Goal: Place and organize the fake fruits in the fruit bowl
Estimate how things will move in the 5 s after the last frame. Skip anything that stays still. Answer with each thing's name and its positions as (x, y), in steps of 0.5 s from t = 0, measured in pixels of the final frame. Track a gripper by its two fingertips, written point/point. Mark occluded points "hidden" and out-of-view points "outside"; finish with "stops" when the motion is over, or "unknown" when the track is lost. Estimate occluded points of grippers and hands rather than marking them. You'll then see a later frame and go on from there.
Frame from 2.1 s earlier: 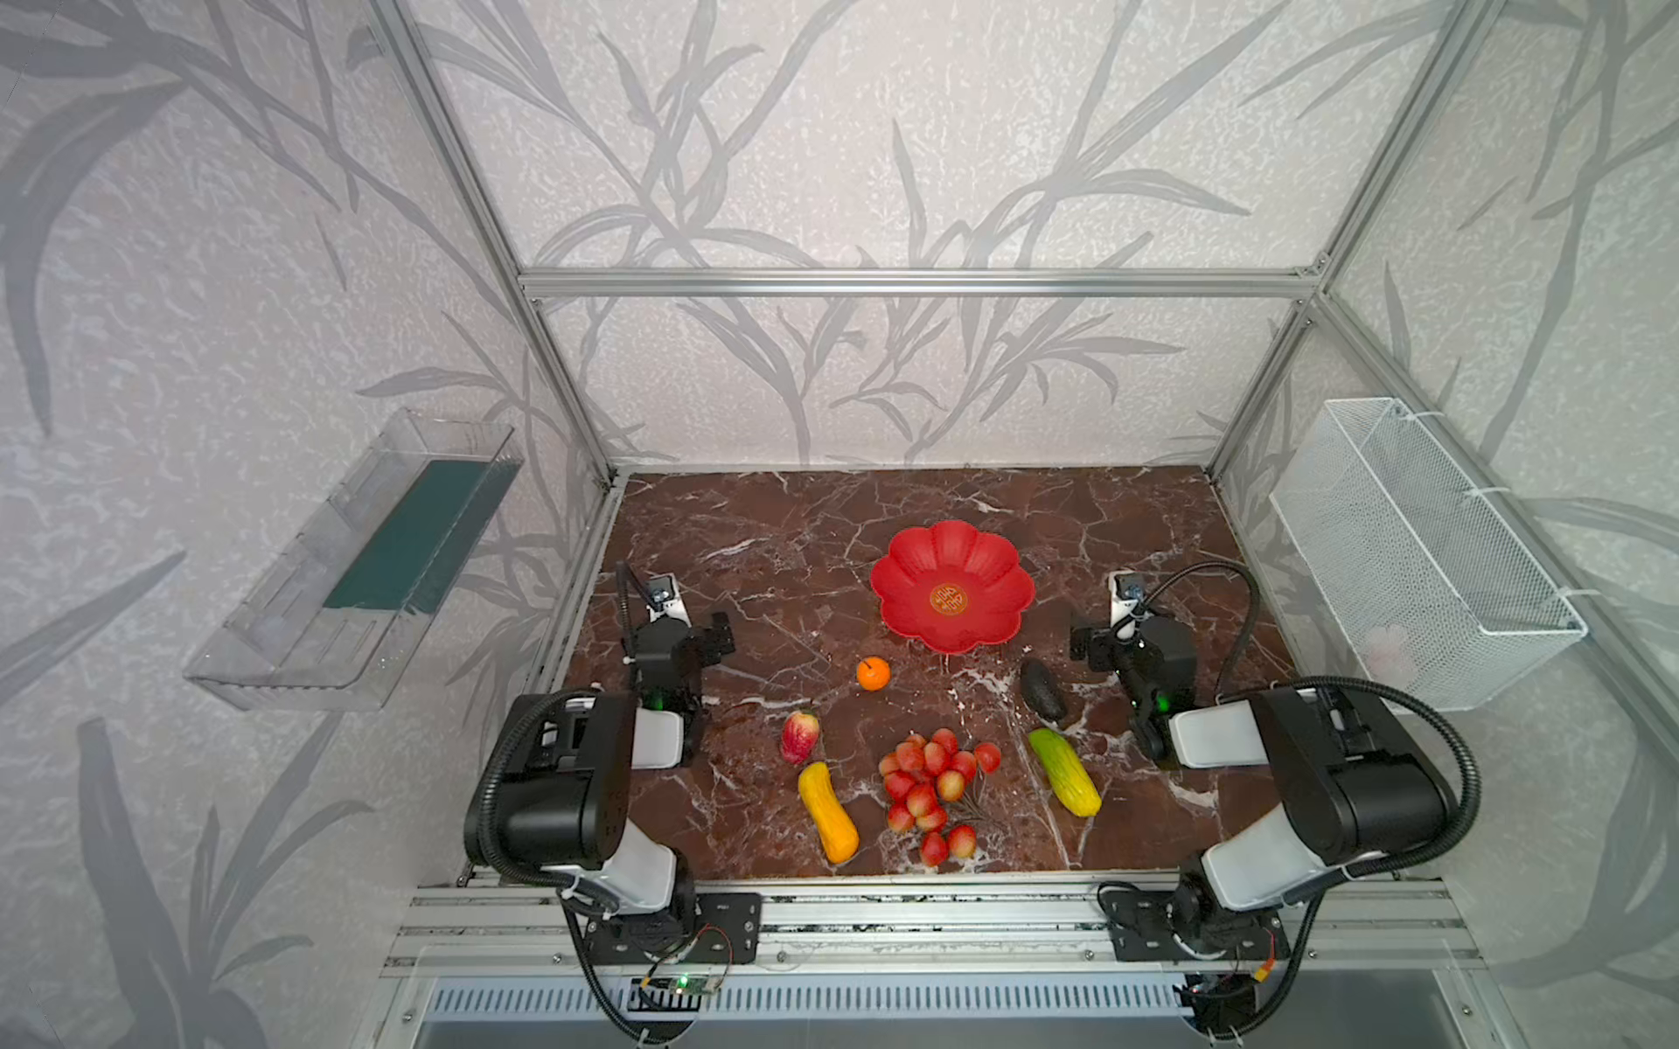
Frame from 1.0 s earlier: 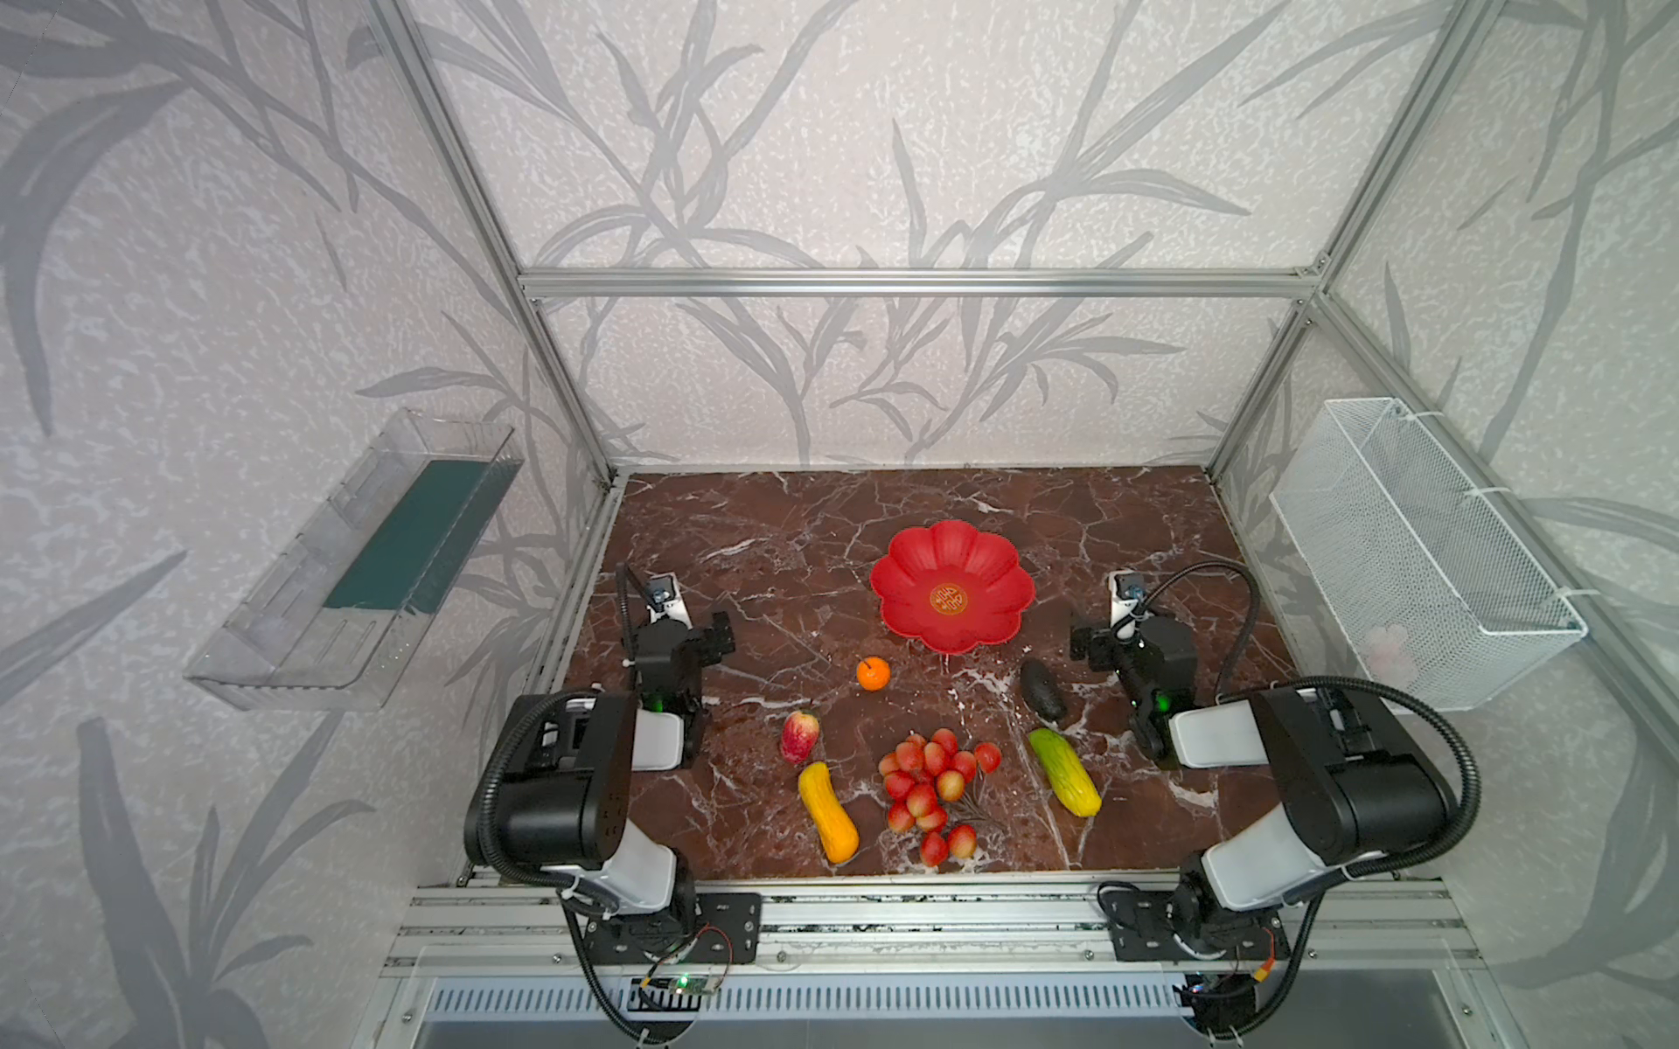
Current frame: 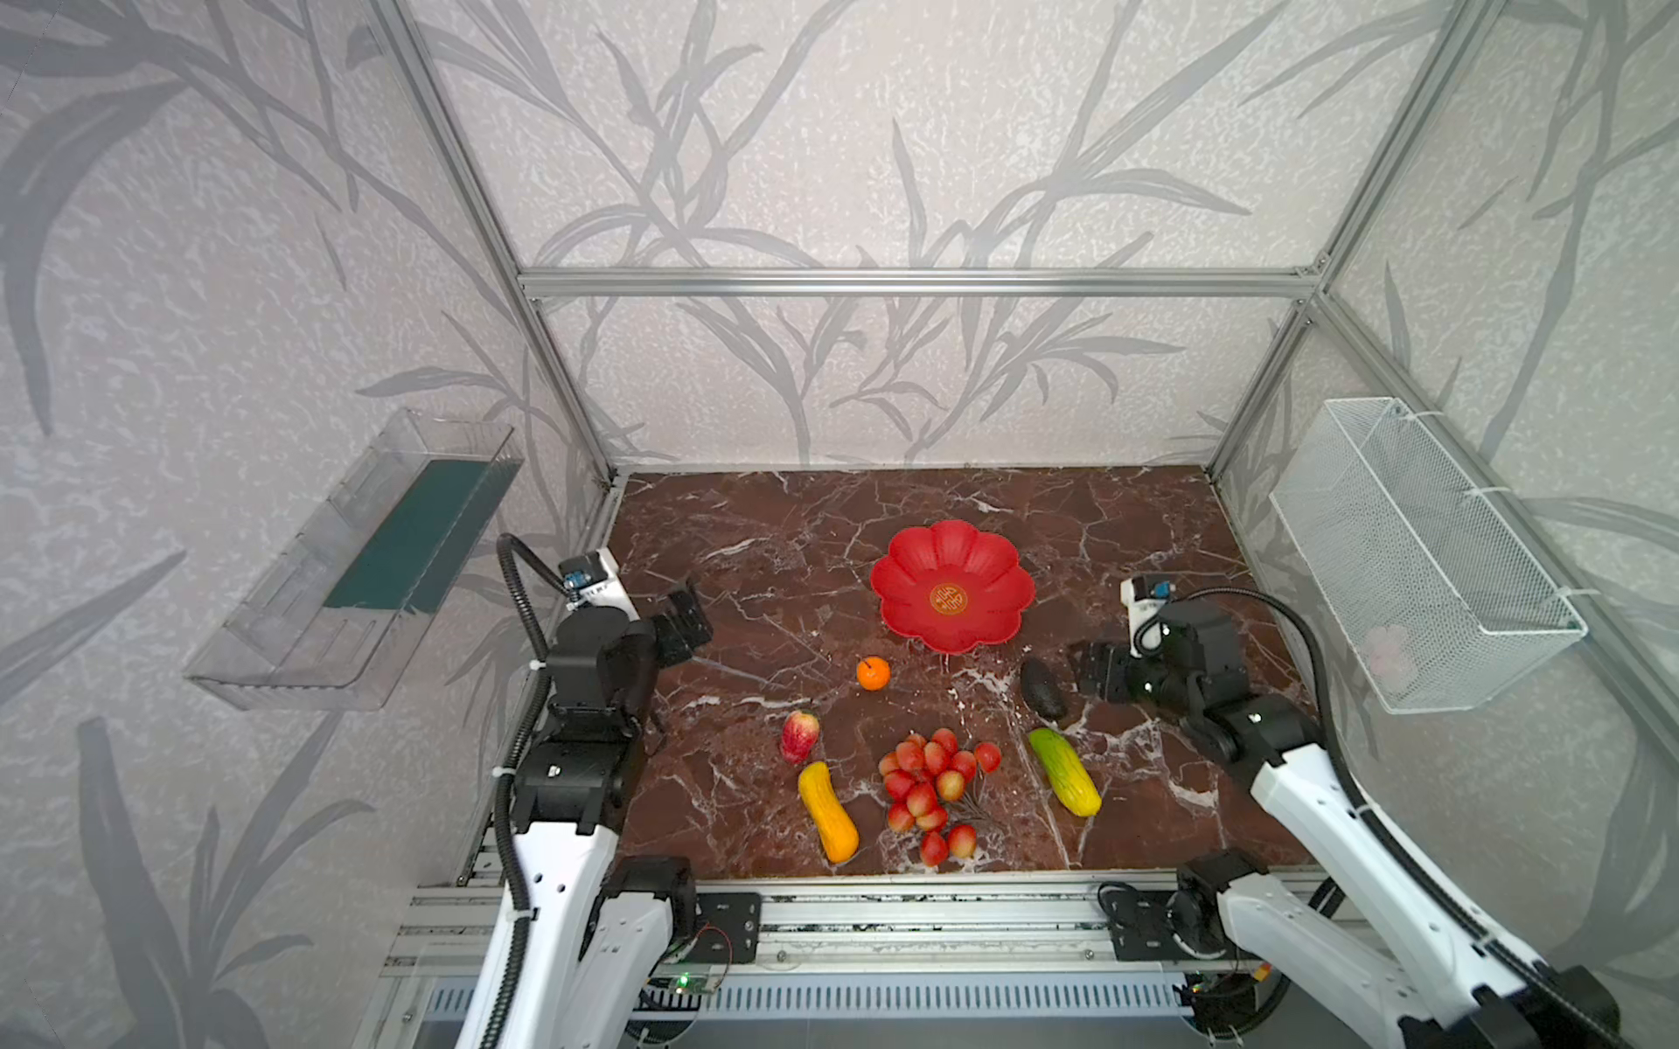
green-yellow cucumber: (1062, 771) (1062, 771) (1060, 772) (1019, 712) (965, 636) (923, 595) stops
long yellow squash: (826, 813) (826, 813) (826, 813) (826, 813) (826, 813) (826, 813) (826, 813) (826, 813) (826, 813) (837, 813) (874, 690)
left gripper: (593, 598)/(690, 585) (630, 658)/(711, 650) (631, 674)/(705, 660) (625, 678)/(698, 662) (622, 679)/(694, 663) (622, 679)/(695, 663) (683, 694)/(732, 686) (761, 728)/(809, 756) (800, 778)/(852, 802) (821, 797)/(858, 810) (856, 677)/(885, 695)
right gripper: (1070, 653)/(1144, 637) (1055, 782)/(1086, 740) (1045, 784)/(1076, 755) (1006, 727)/(1038, 704) (952, 653)/(985, 631) (913, 608)/(942, 590) (901, 604)/(944, 583) (946, 586)/(990, 559) (996, 651)/(1036, 620) (1018, 682)/(1052, 650) (1020, 689)/(1054, 658)

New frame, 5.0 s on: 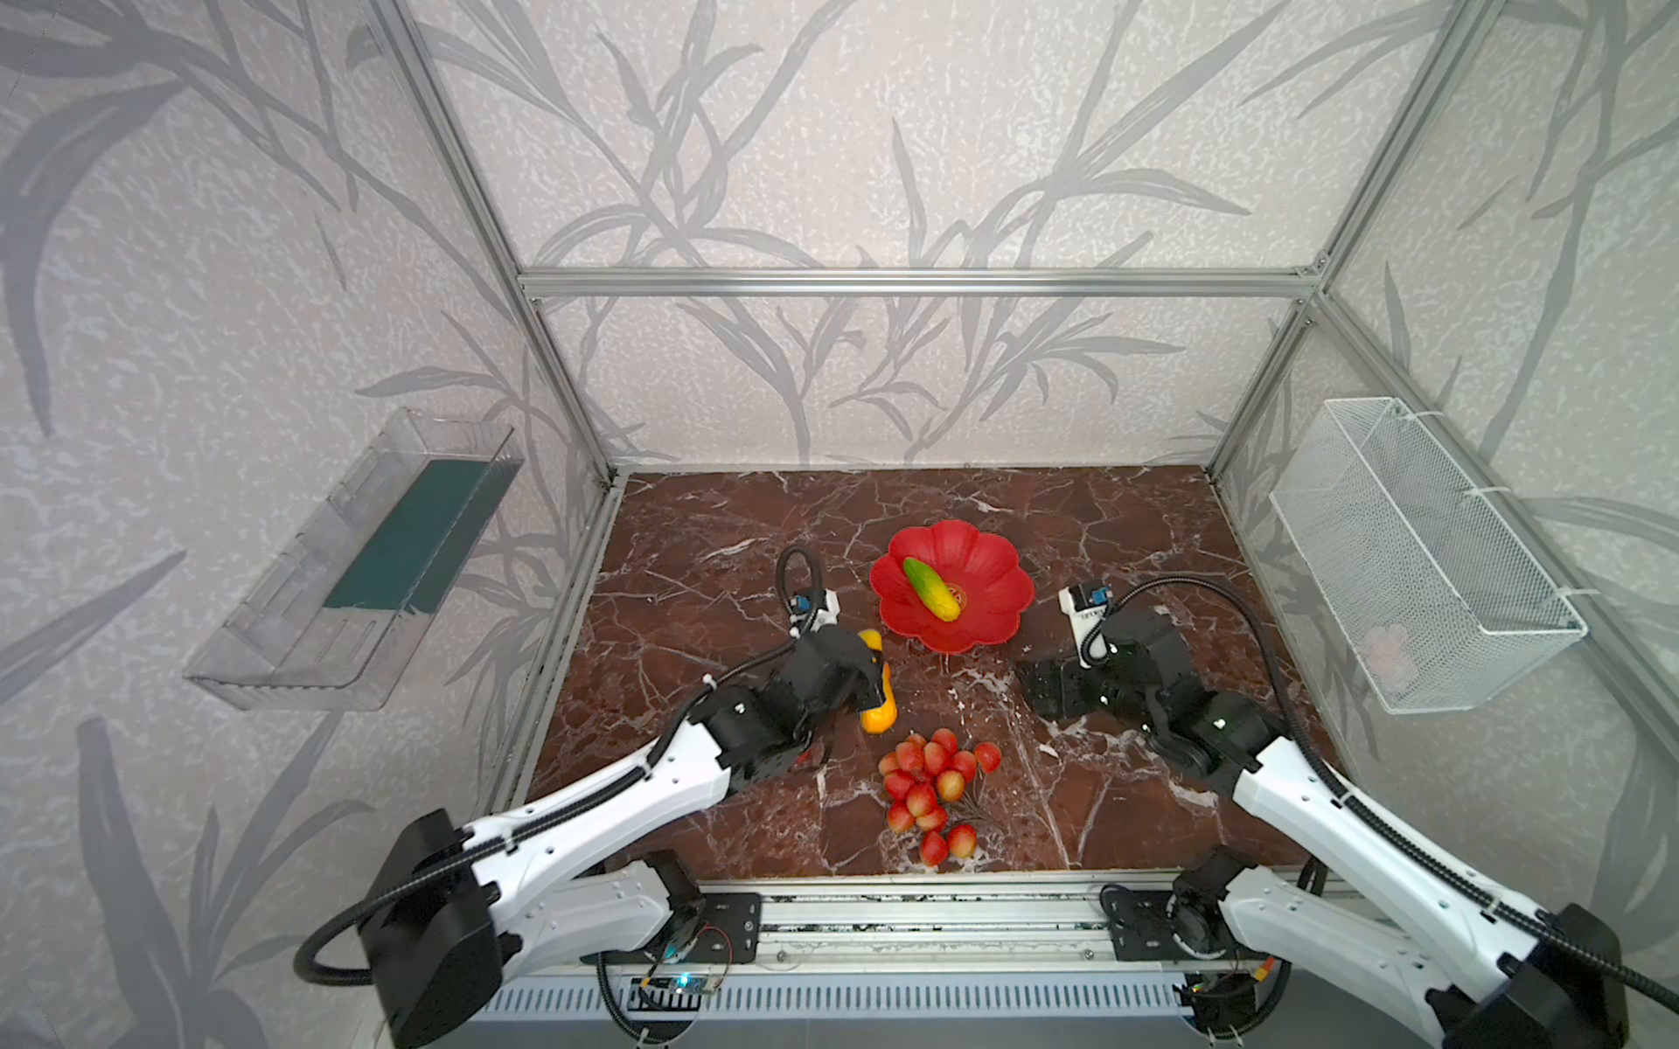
long yellow squash: (876, 682) (918, 601) stops
dark avocado: (1041, 690) (1041, 690) (1041, 690) (1041, 690) (1041, 690) (1035, 673) (1022, 609) (986, 582) stops
left gripper: (858, 669)/(887, 687) (902, 585)/(935, 597) (905, 587)/(940, 590) (898, 598)/(939, 585) (873, 587)/(924, 574) (808, 599)/(854, 607) (759, 681)/(800, 698) (764, 708)/(799, 731) (771, 715)/(805, 742) (779, 719)/(814, 747) (787, 718)/(822, 747)
right gripper: (1020, 690)/(1055, 658) (1023, 690)/(1057, 661) (1023, 691)/(1057, 662) (1022, 695)/(1058, 666) (1019, 703)/(1058, 675) (1021, 687)/(1052, 663) (1011, 627)/(1040, 601) (974, 596)/(1000, 572) (964, 594)/(996, 568) (973, 605)/(1011, 575) (1013, 652)/(1047, 623)

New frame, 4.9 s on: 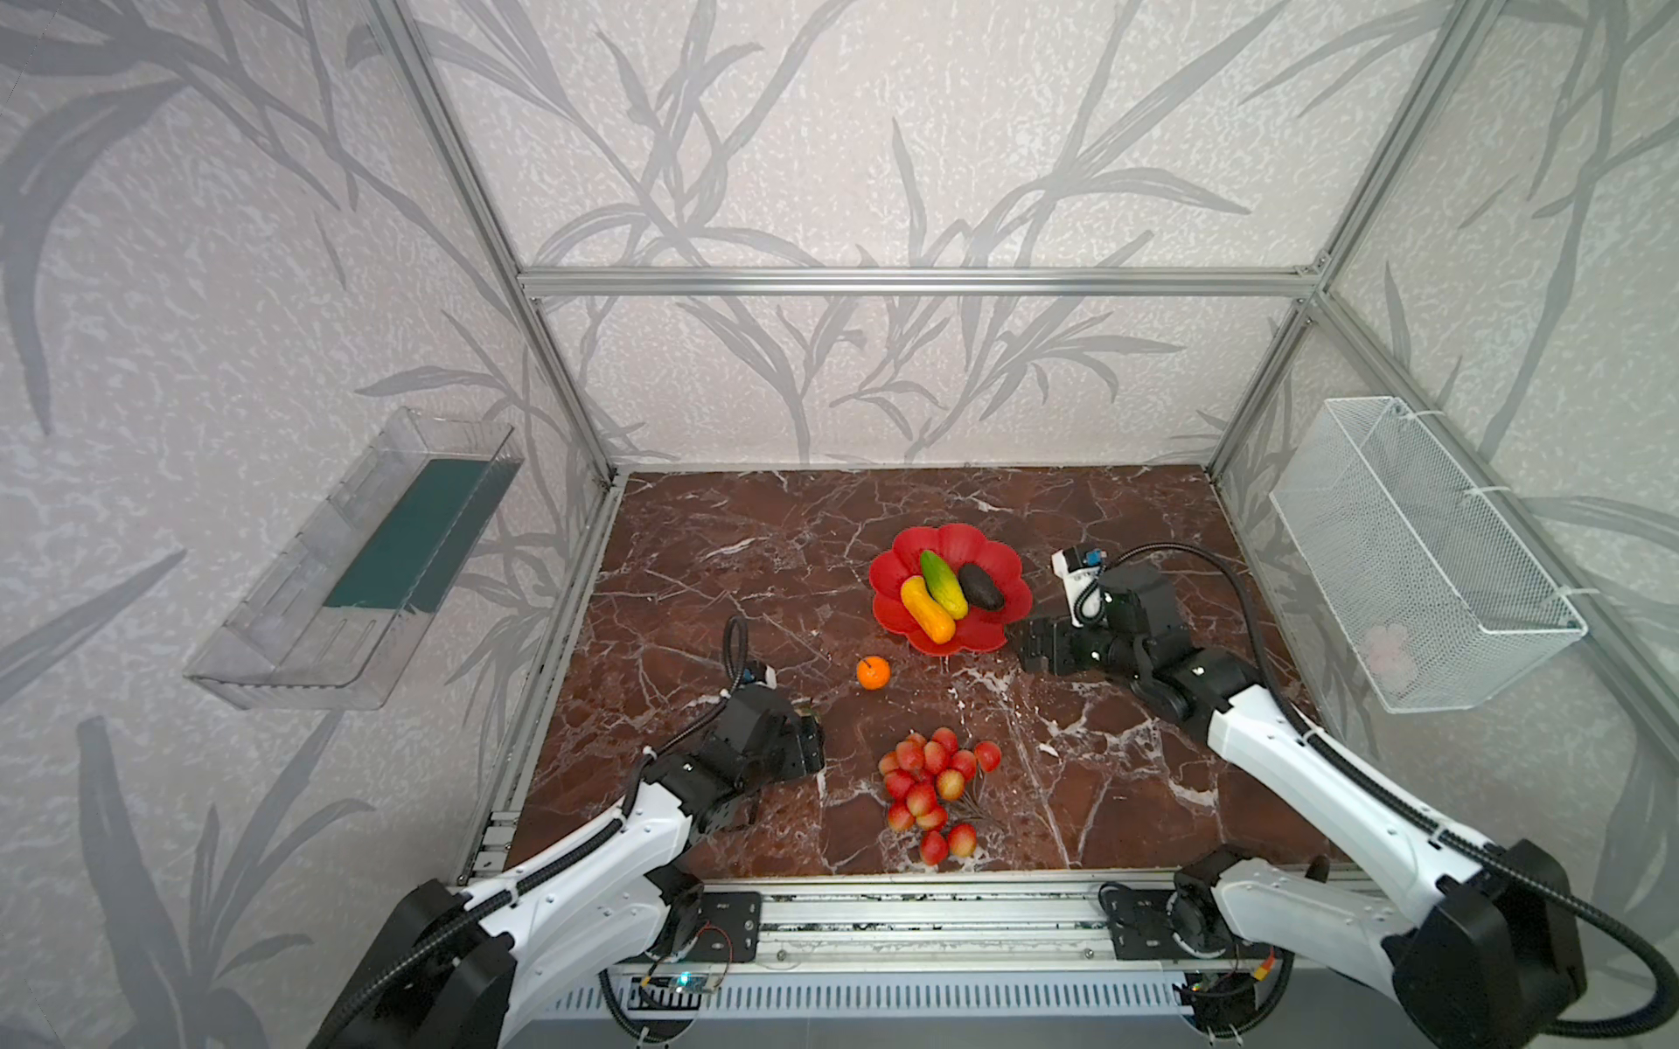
red-yellow apple: (800, 737) (811, 718) (881, 632) hidden hidden (976, 622) hidden (976, 622) (976, 622) hidden hidden
small orange: (874, 674) (874, 674) (874, 674) (874, 674) (874, 674) (874, 674) (874, 674) (874, 674) (870, 672) (890, 635) (943, 610)
left gripper: (787, 719)/(824, 747) (798, 703)/(829, 732) (879, 616)/(907, 645) (963, 588)/(986, 614) (958, 586)/(982, 611) (894, 573)/(932, 589) (701, 706)/(758, 675) (688, 730)/(741, 701) stops
right gripper: (1010, 648)/(1044, 619) (1022, 663)/(1053, 634) (1030, 675)/(1059, 647) (1040, 682)/(1072, 656) (1042, 685)/(1073, 659) (1022, 690)/(1053, 662) (919, 709)/(952, 670) (867, 693)/(893, 657) (857, 684)/(881, 658) (878, 647)/(902, 622) (930, 619)/(956, 599)

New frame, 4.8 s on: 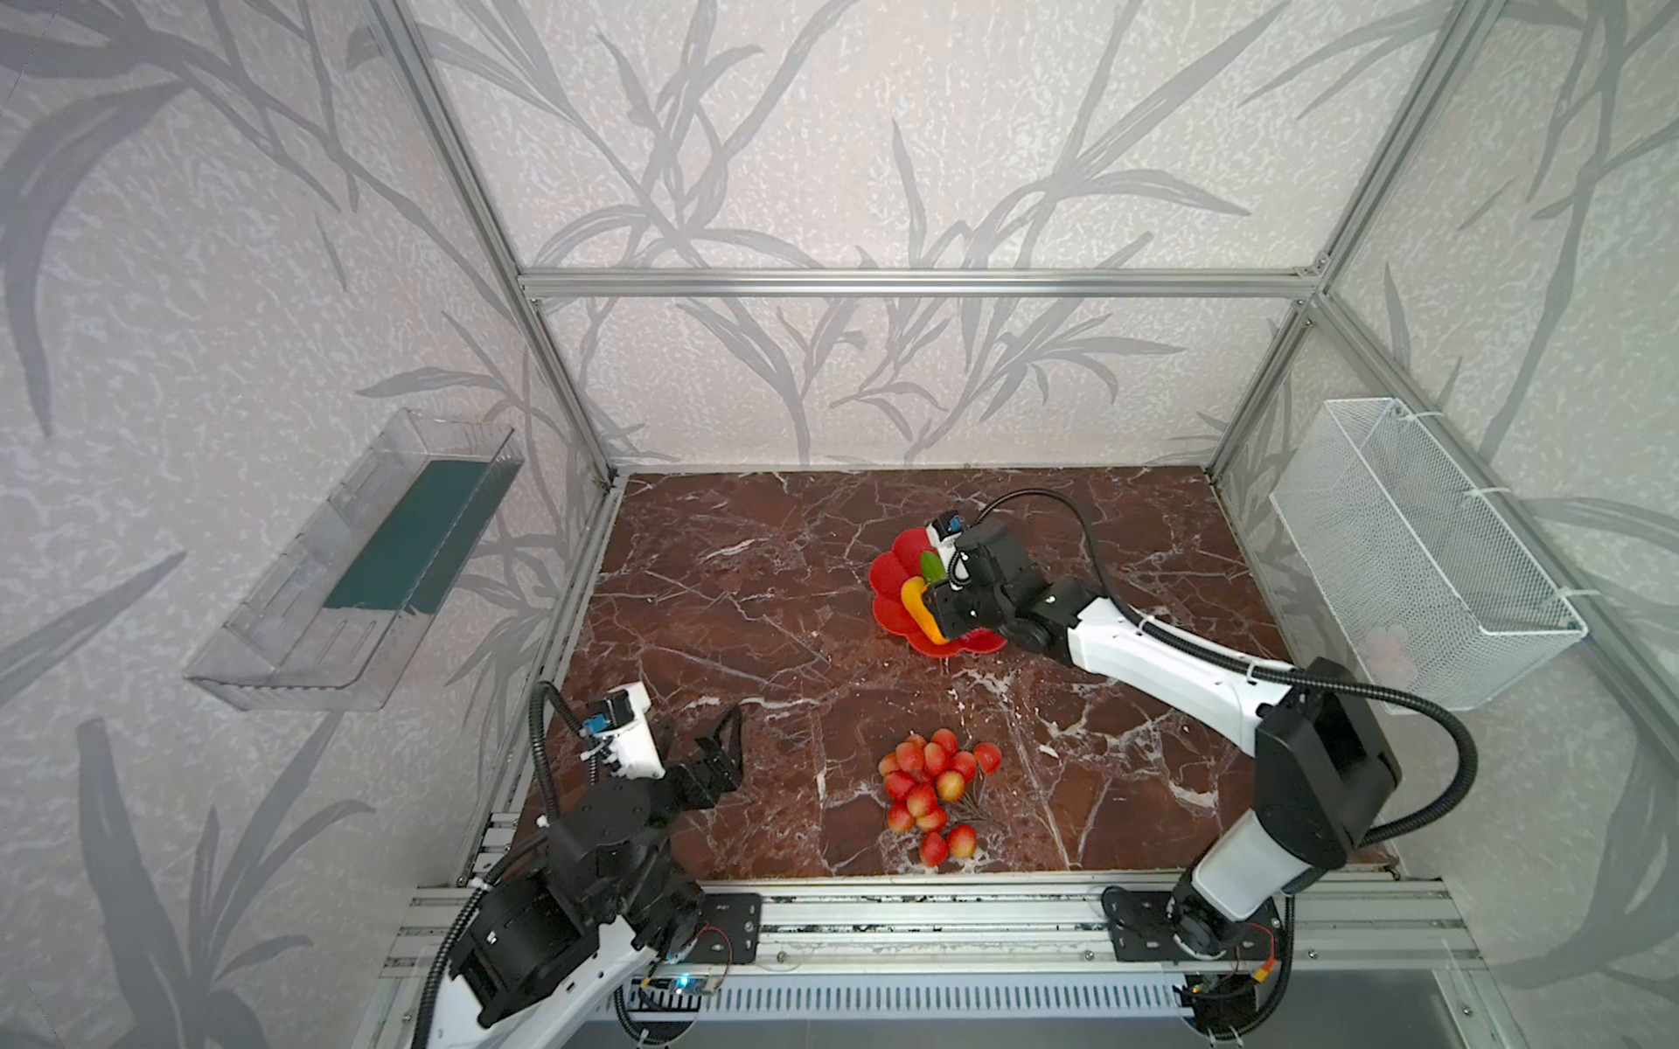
bunch of red lychees: (934, 792) (934, 792) (934, 792) (934, 792) (934, 792) (934, 792) (915, 775) (891, 763) (876, 767) stops
left gripper: (685, 732)/(737, 703) (685, 732)/(737, 703) (685, 732)/(737, 703) (687, 732)/(739, 703) (689, 732)/(742, 703) (692, 723)/(751, 705) (697, 713)/(761, 708) (708, 707)/(770, 710) (717, 703)/(775, 711) (724, 705)/(782, 715) (730, 708)/(788, 719)
right gripper: (929, 614)/(955, 593) (933, 631)/(959, 612) (972, 658)/(1002, 629) (1010, 777)/(1040, 743) (1003, 830)/(1024, 786) (979, 826)/(995, 781) (948, 800)/(960, 773) (923, 778)/(933, 761) (903, 761)/(916, 737) stops

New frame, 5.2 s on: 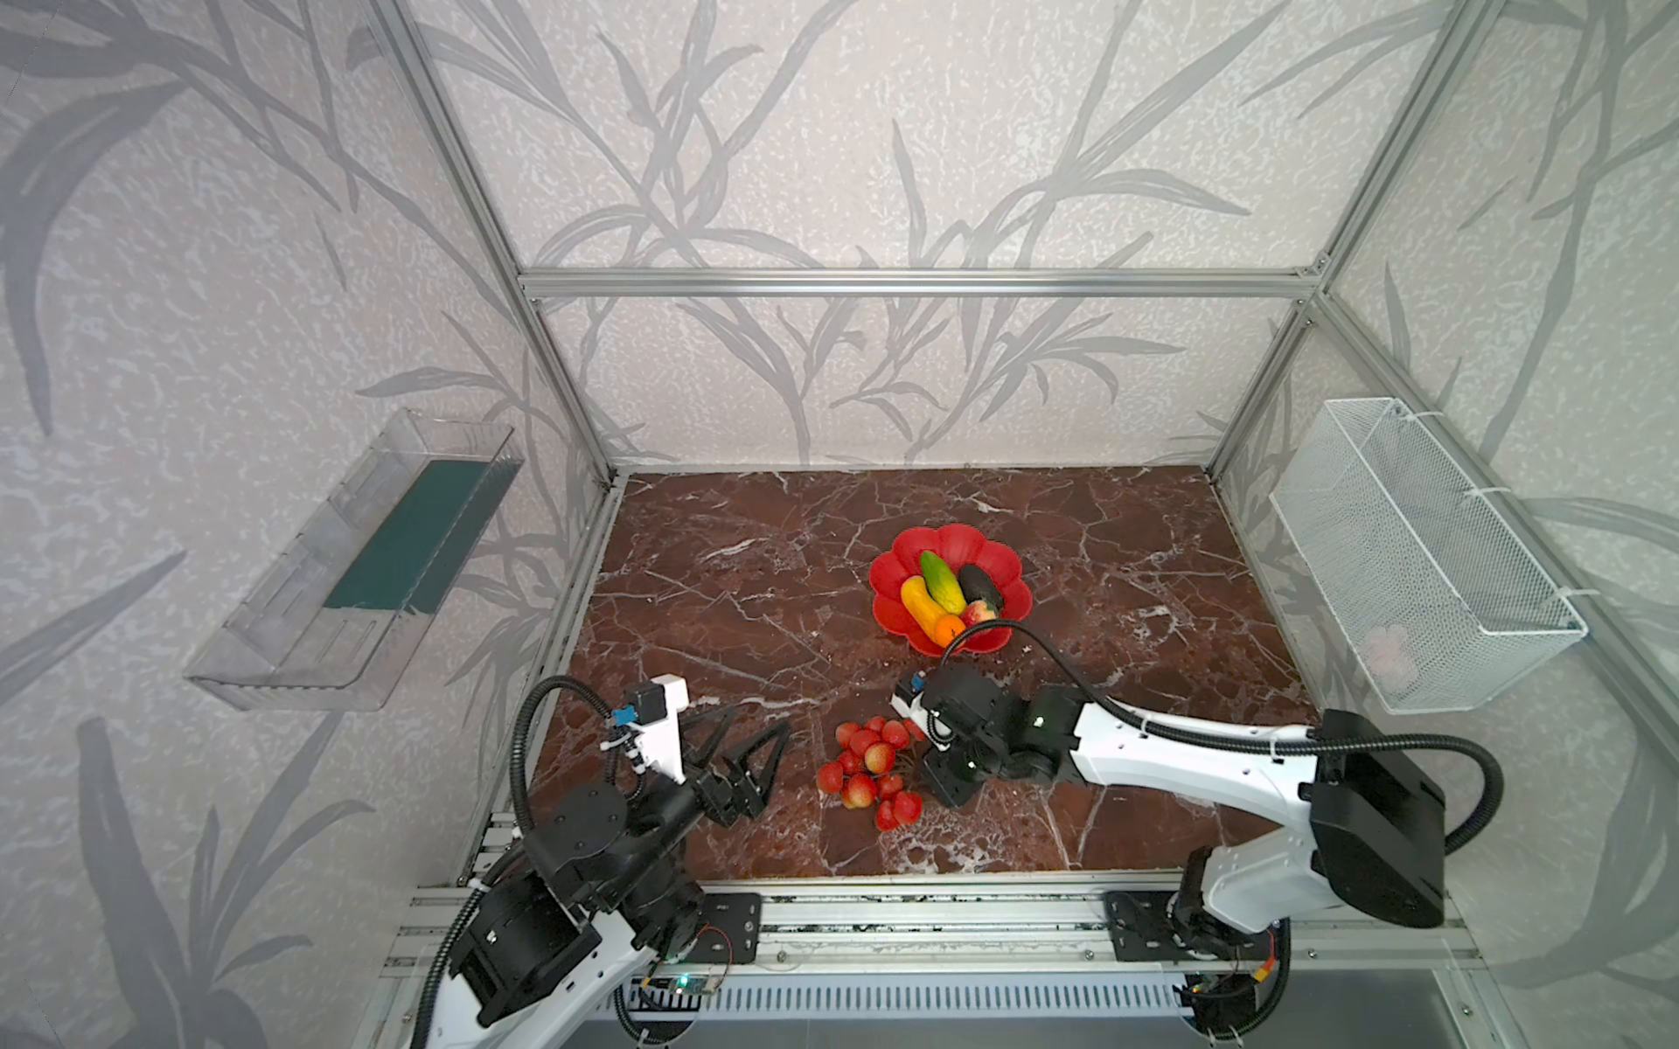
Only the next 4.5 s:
bunch of red lychees: (874, 768) (876, 768) (884, 742) (901, 612) (918, 559) (917, 572) stops
left gripper: (732, 708)/(790, 721) (732, 708)/(790, 721) (732, 708)/(790, 721) (734, 708)/(792, 721) (753, 695)/(811, 705) (726, 680)/(799, 689) (666, 677)/(756, 666) (611, 661)/(714, 648) (617, 627)/(711, 619) (624, 627)/(714, 622)
right gripper: (897, 774)/(913, 745) (897, 766)/(905, 753) (905, 745)/(913, 732) (930, 624)/(938, 611) (950, 572)/(955, 561) (954, 584)/(961, 568) (984, 595)/(997, 566) (1052, 632)/(1112, 616) (1068, 650)/(1146, 635) (1065, 645)/(1149, 632)

